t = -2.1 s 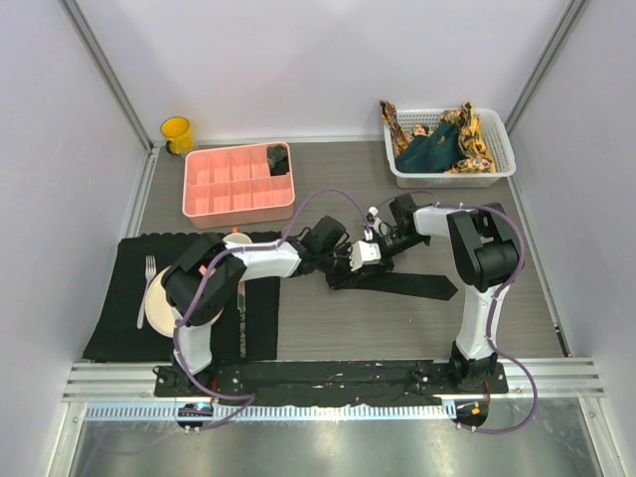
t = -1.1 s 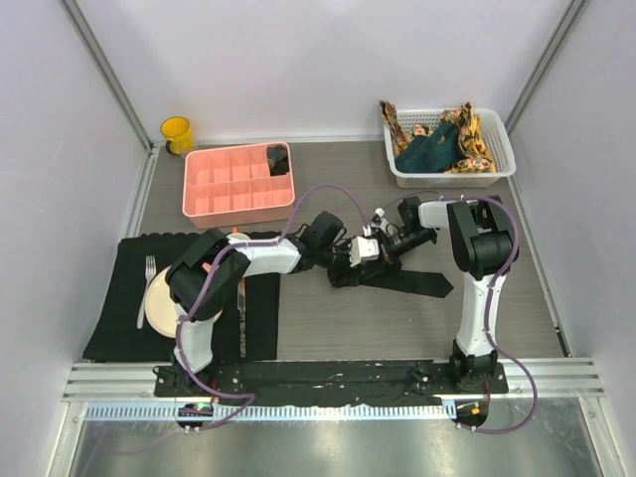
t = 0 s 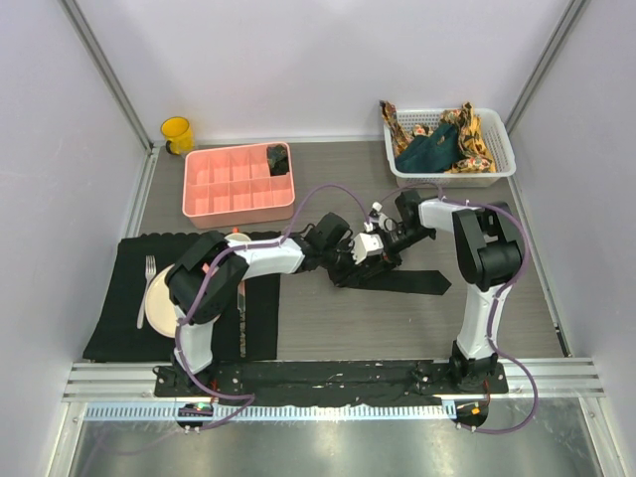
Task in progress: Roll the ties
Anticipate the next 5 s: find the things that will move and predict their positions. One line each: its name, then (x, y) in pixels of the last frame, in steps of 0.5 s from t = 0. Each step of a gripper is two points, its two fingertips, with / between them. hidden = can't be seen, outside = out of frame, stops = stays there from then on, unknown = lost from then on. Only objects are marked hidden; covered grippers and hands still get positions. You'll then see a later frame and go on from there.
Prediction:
robot's left gripper: (354, 275)/(358, 285) (354, 271)/(360, 289) (345, 270)/(350, 300) (354, 243)/(358, 277) (353, 265)/(355, 292) (351, 276)/(352, 288) (347, 277)/(348, 289) (347, 276)/(348, 289) (346, 270)/(351, 296) (357, 271)/(360, 293) (355, 279)/(355, 288)
robot's right gripper: (362, 275)/(363, 277) (365, 283)/(365, 283) (366, 283)/(366, 283) (366, 283)/(366, 283) (363, 284)/(363, 284) (359, 282)/(360, 283) (358, 269)/(365, 273) (353, 275)/(355, 276) (364, 283)/(364, 283) (364, 283)/(364, 283) (379, 274)/(384, 275)

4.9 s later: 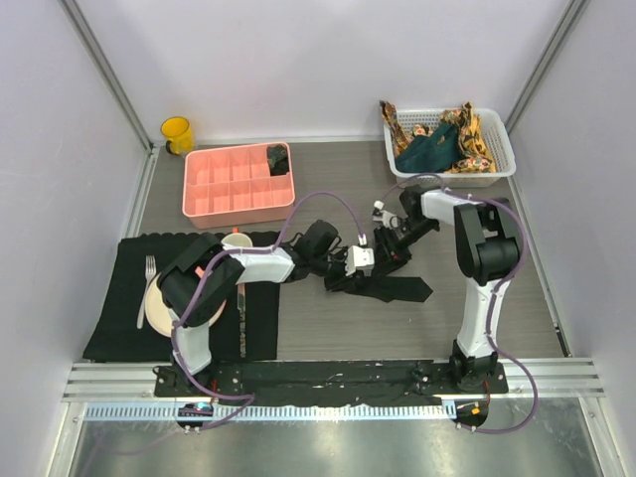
robot's right gripper: (373, 275)/(378, 276) (390, 293)/(399, 294) (384, 296)/(390, 298) (384, 286)/(387, 287) (387, 291)/(391, 292) (385, 294)/(391, 295) (388, 293)/(388, 293) (387, 280)/(387, 280) (390, 289)/(390, 289) (387, 282)/(387, 282) (375, 257)/(383, 260)

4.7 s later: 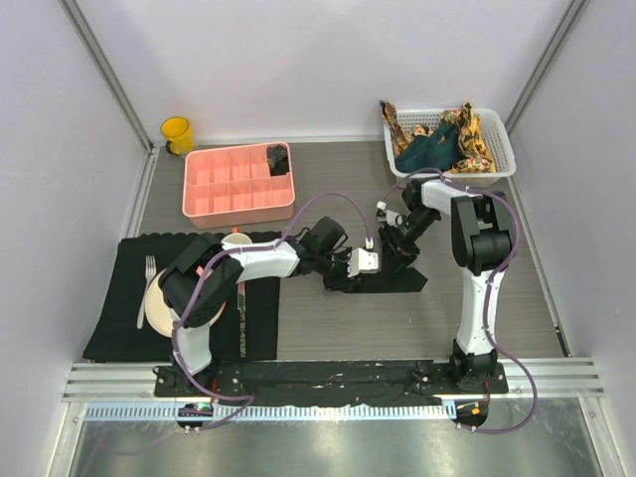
robot's left gripper: (351, 279)/(351, 288) (351, 276)/(352, 285) (351, 276)/(352, 285) (351, 276)/(352, 285) (351, 275)/(353, 286) (347, 259)/(354, 290) (355, 253)/(356, 287) (360, 274)/(359, 295) (359, 279)/(359, 289) (356, 277)/(356, 287) (351, 272)/(352, 282)
robot's right gripper: (383, 274)/(390, 275) (366, 267)/(373, 271) (356, 271)/(362, 275) (356, 275)/(363, 279) (360, 278)/(360, 278) (368, 285)/(368, 285) (368, 285)/(368, 285) (367, 284)/(367, 284) (369, 278)/(372, 280) (374, 279)/(377, 280) (374, 278)/(377, 280)

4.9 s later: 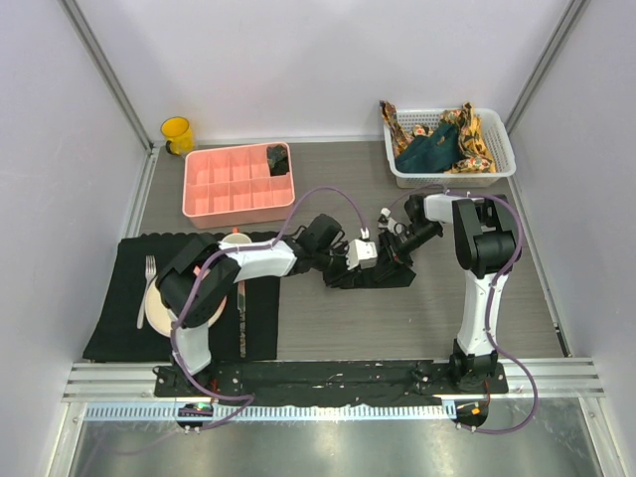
robot's left gripper: (350, 274)/(352, 283) (352, 271)/(353, 282) (352, 271)/(354, 283) (352, 266)/(355, 291) (357, 260)/(358, 287) (357, 258)/(354, 287) (365, 267)/(362, 286) (355, 269)/(354, 288) (352, 274)/(353, 286) stops
robot's right gripper: (374, 279)/(377, 280) (360, 270)/(366, 275) (358, 274)/(361, 276) (364, 278)/(364, 278) (368, 275)/(368, 275) (367, 276)/(367, 276) (364, 279)/(364, 279) (363, 280)/(363, 280) (366, 279)/(368, 280) (372, 280)/(374, 281) (362, 269)/(372, 275)

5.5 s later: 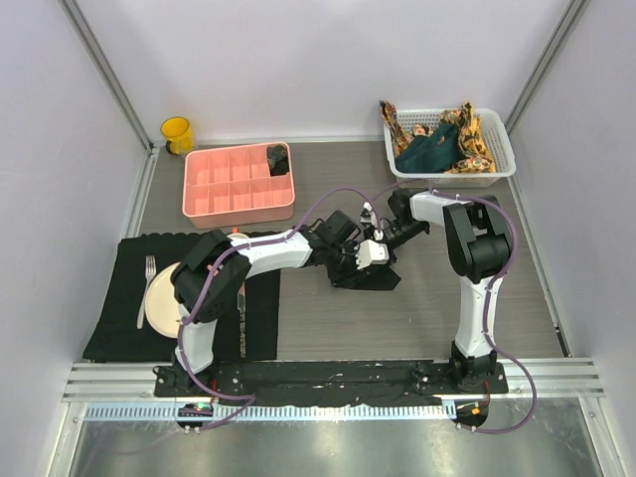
robot's left gripper: (350, 274)/(351, 285) (353, 267)/(354, 293) (355, 262)/(355, 290) (360, 269)/(358, 292) (359, 274)/(359, 288) (358, 276)/(360, 288) (357, 276)/(359, 289) (357, 276)/(358, 289) (359, 268)/(361, 294) (370, 263)/(371, 284) (365, 272)/(365, 286)
robot's right gripper: (359, 276)/(359, 276) (366, 279)/(366, 279) (370, 282)/(370, 282) (368, 282)/(368, 282) (366, 283)/(366, 283) (365, 282)/(368, 282) (363, 271)/(371, 274) (364, 278)/(365, 279) (378, 280)/(378, 280) (377, 279)/(377, 279) (379, 272)/(390, 276)

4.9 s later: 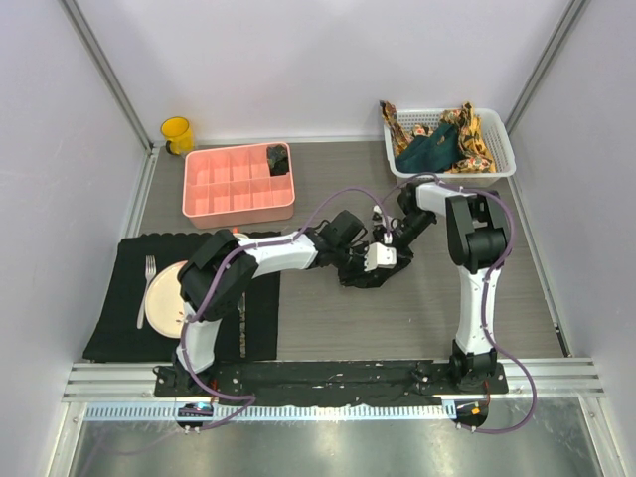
black tie: (369, 277) (367, 278) (365, 278) (363, 278) (363, 278) (361, 277) (356, 274) (357, 231) (341, 227) (340, 235) (345, 230)
robot's left gripper: (365, 272)/(365, 286) (364, 272)/(365, 285) (363, 272)/(363, 285) (362, 272)/(362, 285) (348, 249)/(356, 280) (350, 259)/(354, 290) (359, 270)/(359, 285) (318, 199)/(338, 226) (296, 199)/(311, 202) (327, 229)/(337, 225) (339, 229)/(347, 225)
robot's right gripper: (376, 275)/(384, 278) (373, 267)/(386, 277) (365, 268)/(374, 275) (369, 272)/(369, 272) (369, 273)/(369, 273) (366, 273)/(366, 273) (361, 269)/(361, 269) (363, 232)/(363, 232) (349, 222)/(349, 222) (348, 231)/(348, 231) (353, 227)/(353, 227)

